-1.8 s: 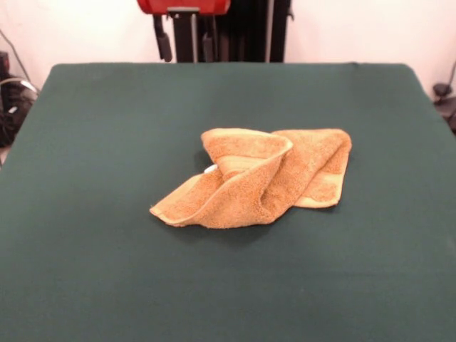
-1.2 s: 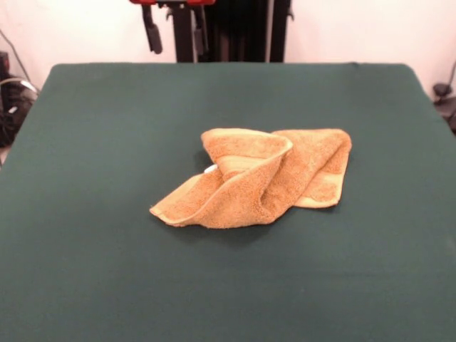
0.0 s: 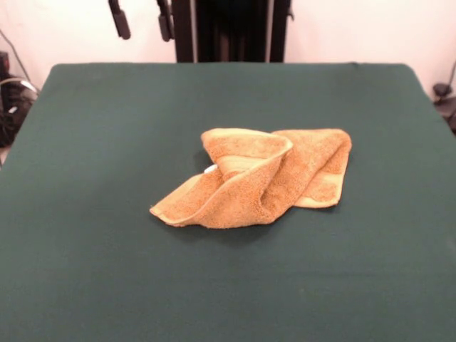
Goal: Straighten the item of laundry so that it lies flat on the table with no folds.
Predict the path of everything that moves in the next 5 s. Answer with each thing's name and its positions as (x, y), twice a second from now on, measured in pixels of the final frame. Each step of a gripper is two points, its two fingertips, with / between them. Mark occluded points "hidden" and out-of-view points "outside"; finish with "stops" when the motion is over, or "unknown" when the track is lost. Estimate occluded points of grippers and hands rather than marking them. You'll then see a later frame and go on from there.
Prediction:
red and black gripper: (126, 38)/(167, 41) (111, 61)/(154, 63) (85, 82)/(129, 85) (71, 92)/(114, 97) (57, 100)/(100, 105) (49, 102)/(93, 108) (65, 105)/(110, 110) (110, 110)/(157, 114) (140, 110)/(187, 113) (153, 110)/(200, 111) (160, 112)/(208, 114)

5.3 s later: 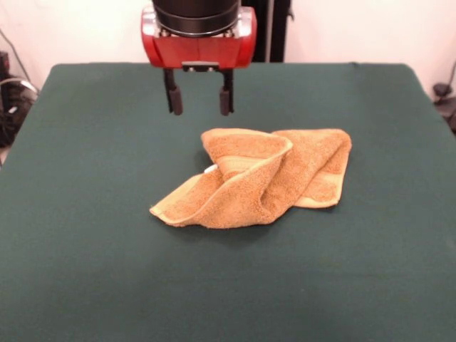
red and black gripper: (177, 114)/(225, 115) (193, 116)/(241, 115) (203, 117)/(251, 116) (219, 119)/(267, 117) (222, 123)/(271, 121) (224, 120)/(272, 118) (231, 102)/(276, 99) (235, 93)/(280, 90) (233, 91)/(279, 88) (219, 73)/(268, 71) (202, 62)/(254, 61)

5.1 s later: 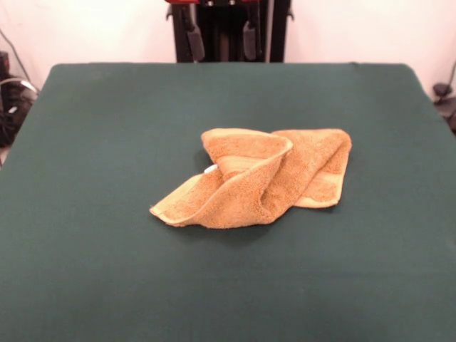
red and black gripper: (199, 60)/(251, 59) (194, 70)/(247, 69) (171, 109)/(226, 108) (162, 133)/(213, 134) (176, 147)/(224, 147) (195, 152)/(242, 151) (226, 154)/(272, 152) (238, 155)/(283, 152) (233, 154)/(279, 152) (230, 154)/(275, 153) (242, 158)/(287, 155)

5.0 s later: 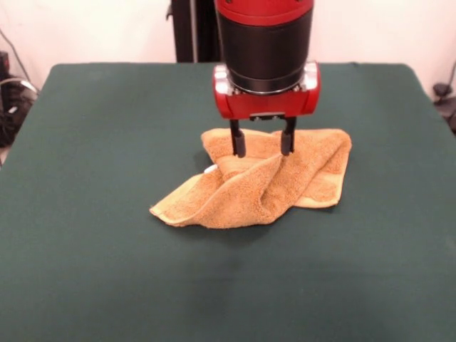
red and black gripper: (241, 157)/(286, 155) (251, 164)/(294, 162) (250, 166)/(294, 163) (245, 183)/(287, 181) (242, 207)/(283, 206) (241, 215)/(281, 214) (236, 212)/(276, 211) (231, 208)/(271, 207) (227, 205)/(268, 204) (226, 202)/(268, 202) (227, 196)/(268, 196)

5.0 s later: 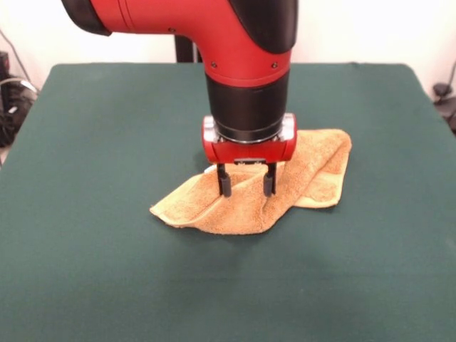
red and black gripper: (227, 196)/(268, 196) (216, 175)/(257, 175) (202, 172)/(243, 172) (202, 172)/(243, 172) (202, 172)/(243, 172) (202, 174)/(243, 175) (203, 194)/(243, 194) (205, 207)/(243, 207) (206, 211)/(243, 209) (202, 203)/(240, 203) (176, 176)/(216, 178)

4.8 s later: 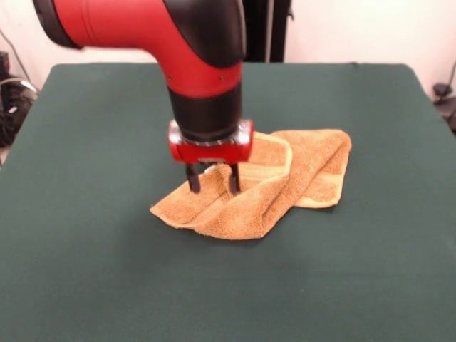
red and black gripper: (195, 192)/(234, 193) (151, 159)/(193, 162) (132, 151)/(174, 155) (133, 152)/(175, 155) (160, 155)/(204, 157) (182, 157)/(224, 159) (181, 157)/(224, 159) (185, 158)/(227, 159) (196, 158)/(238, 160) (205, 159)/(247, 160) (224, 159)/(266, 158)

